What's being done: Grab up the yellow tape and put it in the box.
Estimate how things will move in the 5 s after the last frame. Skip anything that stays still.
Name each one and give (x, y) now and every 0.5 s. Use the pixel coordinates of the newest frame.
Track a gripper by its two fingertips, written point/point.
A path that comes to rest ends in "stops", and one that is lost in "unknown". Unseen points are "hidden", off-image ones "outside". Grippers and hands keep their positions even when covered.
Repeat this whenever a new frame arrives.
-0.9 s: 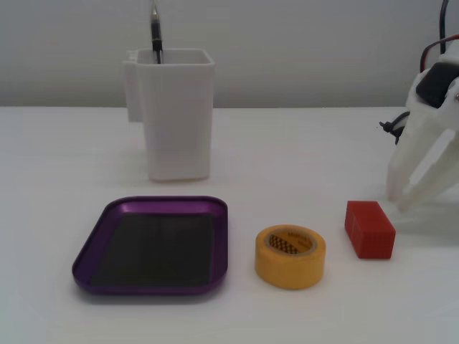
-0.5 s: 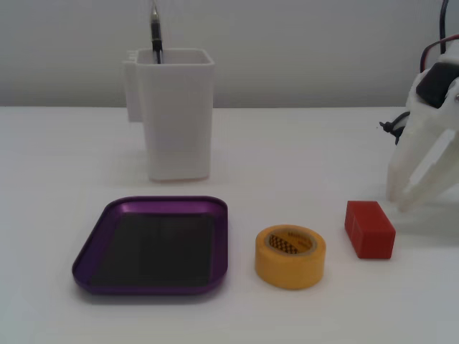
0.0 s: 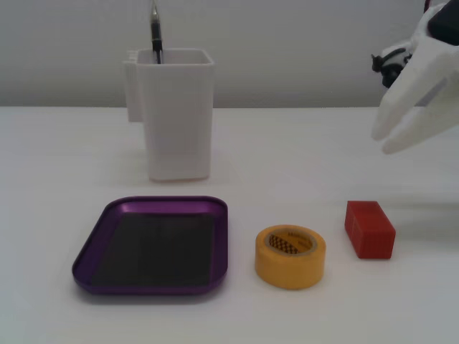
yellow tape roll: (290, 257) (290, 257) (290, 257) (293, 253) (298, 248) (211, 126) (164, 169) (167, 220) (163, 226) stops
white robot gripper: (376, 139)/(385, 152) (340, 182)/(368, 181) (310, 225)/(346, 216) (303, 243)/(335, 234) (309, 244)/(333, 237) (222, 122)/(242, 143) (175, 167)/(196, 187) (176, 218)/(203, 229) (169, 186)/(207, 195) (199, 57)/(242, 73) (322, 97)/(358, 113)

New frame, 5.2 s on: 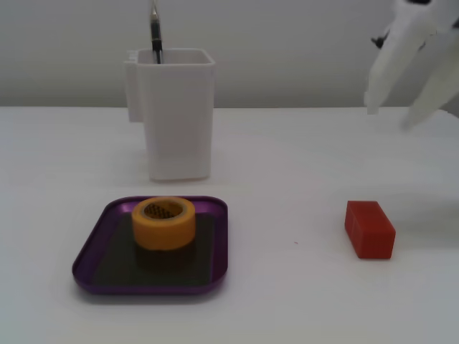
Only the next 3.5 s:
white robot gripper: (372, 113)/(404, 129) (360, 171)/(390, 190) (366, 184)/(390, 202) (380, 191)/(392, 203) stops

